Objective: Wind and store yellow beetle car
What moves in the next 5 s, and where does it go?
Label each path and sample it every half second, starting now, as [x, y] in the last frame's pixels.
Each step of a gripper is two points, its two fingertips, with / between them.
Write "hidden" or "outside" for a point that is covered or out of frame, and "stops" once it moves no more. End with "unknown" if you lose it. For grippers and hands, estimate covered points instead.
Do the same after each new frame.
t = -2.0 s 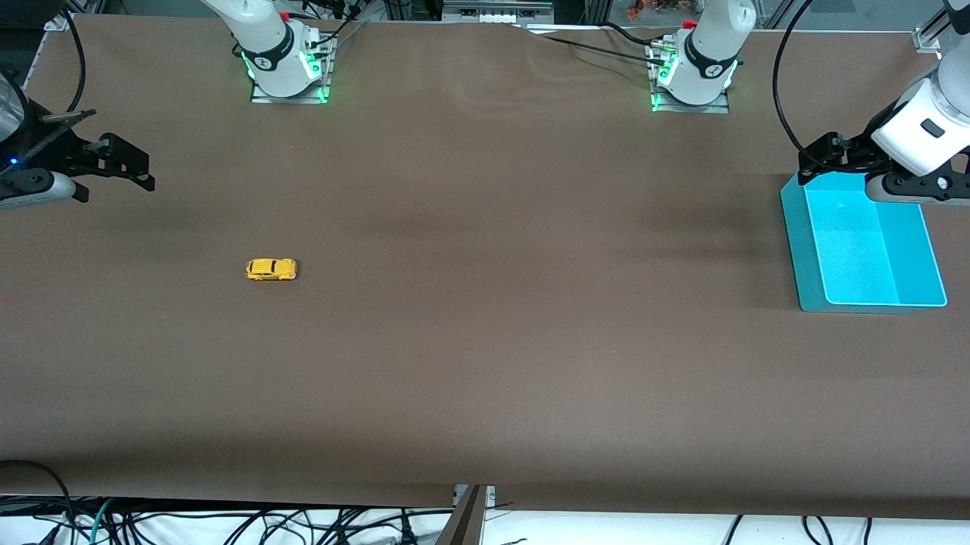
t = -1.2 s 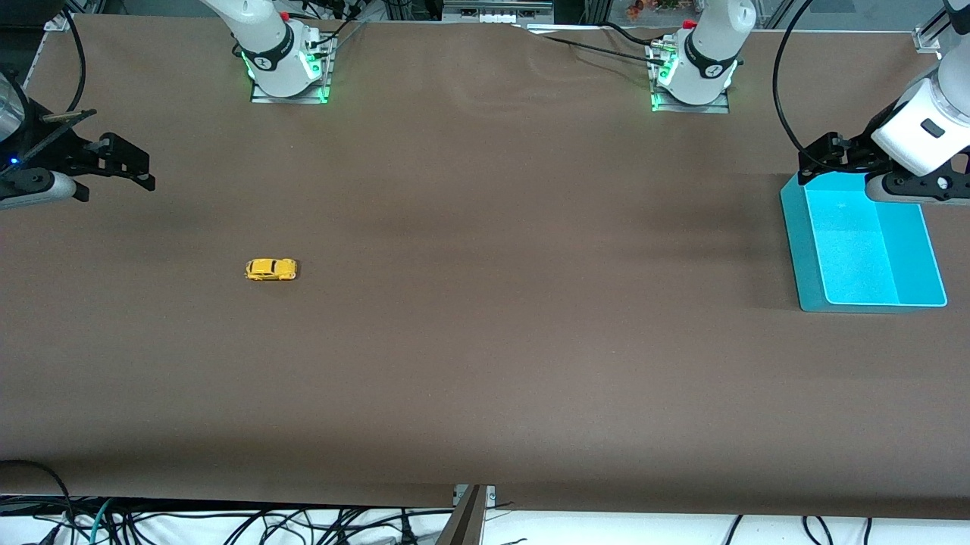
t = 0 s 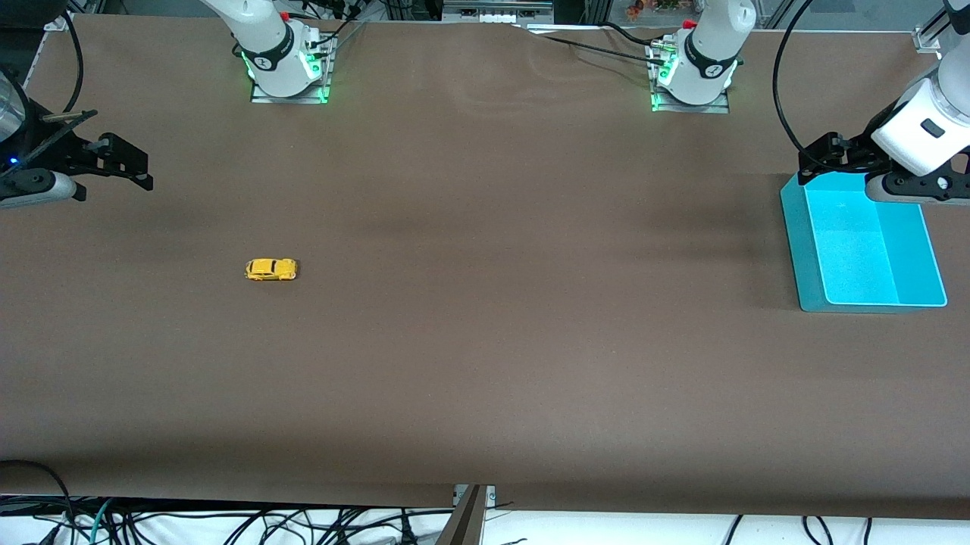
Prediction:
robot's right gripper: [87, 195]/[148, 185] [87, 195]/[148, 185] [87, 195]/[148, 184] [85, 194]/[146, 184] [87, 192]/[148, 182] [99, 195]/[158, 183] [159, 235]/[206, 211] [217, 261]/[246, 225] [242, 289]/[258, 251] [257, 284]/[269, 248] [265, 279]/[274, 251]

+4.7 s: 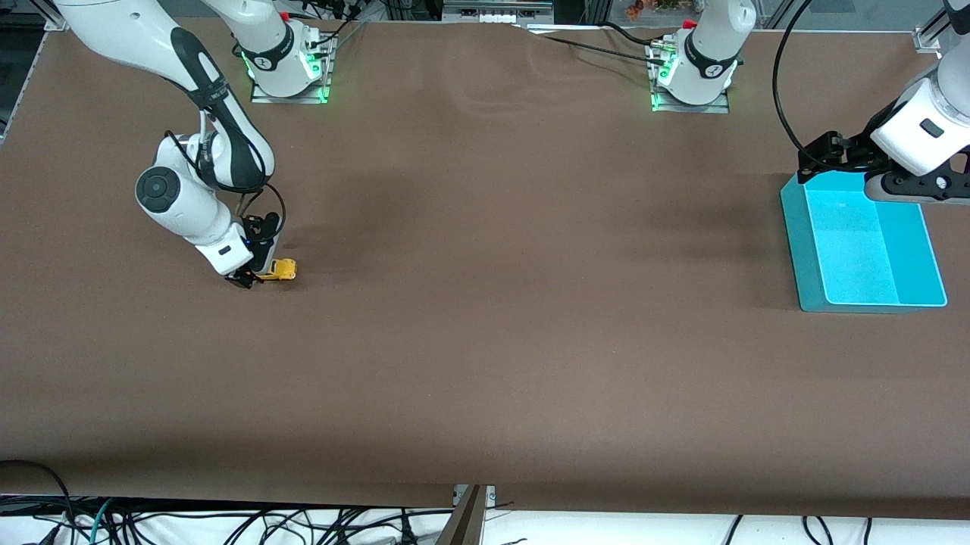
yellow toy beetle car: [271, 269] [272, 268] [278, 267] [283, 267] [273, 268] [258, 268] [238, 270] [230, 271] [249, 268] [373, 251] [488, 235]
robot's right gripper: [259, 281]/[270, 248] [269, 276]/[275, 257] [274, 274]/[278, 259] [282, 273]/[285, 258] [273, 274]/[275, 259] [255, 276]/[257, 261] [232, 277]/[233, 262] [224, 278]/[226, 263] [229, 293]/[230, 262] [215, 294]/[216, 259] [177, 279]/[180, 238]

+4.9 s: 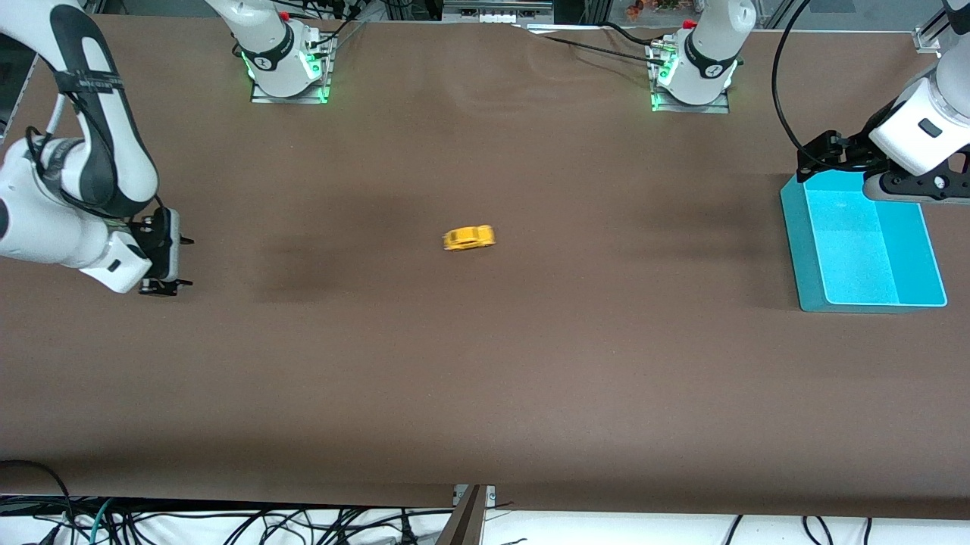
yellow toy beetle car: [468, 238] [551, 224] [633, 211] [647, 209] [647, 209] [647, 209] [647, 209] [647, 209] [647, 209] [646, 209] [690, 213]
robot's left gripper: [802, 176]/[862, 179] [801, 176]/[861, 179] [789, 161]/[849, 165] [753, 137]/[810, 147] [720, 152]/[762, 179] [690, 173]/[717, 208] [666, 196]/[682, 232] [653, 191]/[667, 226] [644, 188]/[657, 222] [643, 197]/[650, 216] [659, 198]/[666, 216]
robot's right gripper: [188, 282]/[189, 244] [130, 261]/[145, 215] [97, 236]/[130, 191] [94, 217]/[147, 187] [87, 185]/[146, 173] [81, 177]/[142, 170] [80, 176]/[141, 171] [79, 177]/[140, 172] [85, 173]/[145, 168] stops

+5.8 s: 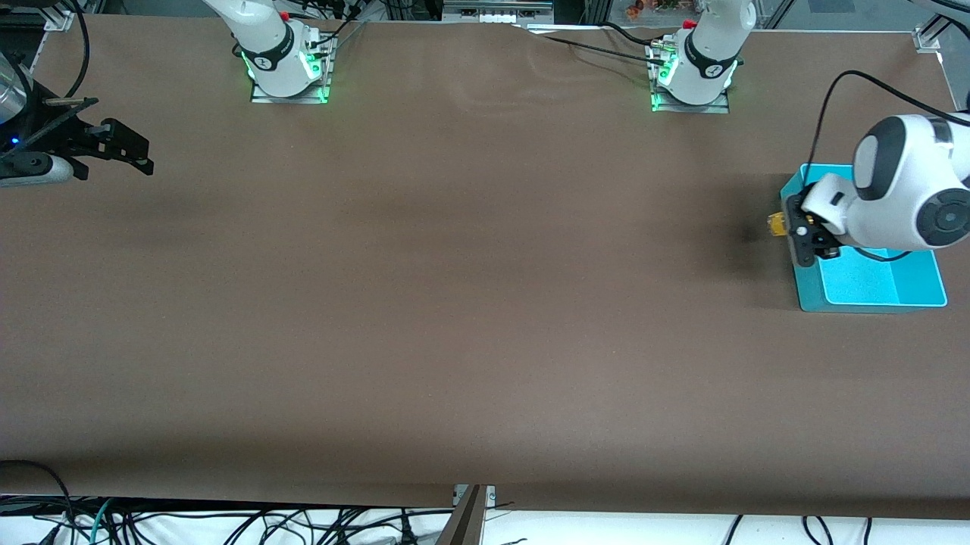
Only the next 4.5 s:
yellow toy beetle car: [791, 224] [828, 231] [850, 238] [845, 239] stops
robot's left gripper: [796, 210]/[800, 231] [858, 204]/[861, 225] [851, 228]/[853, 248] [845, 229]/[846, 248] [845, 228]/[846, 248] [861, 216]/[858, 256] [876, 201]/[877, 249] [835, 182]/[859, 232] [797, 187]/[832, 234] [792, 198]/[851, 228]

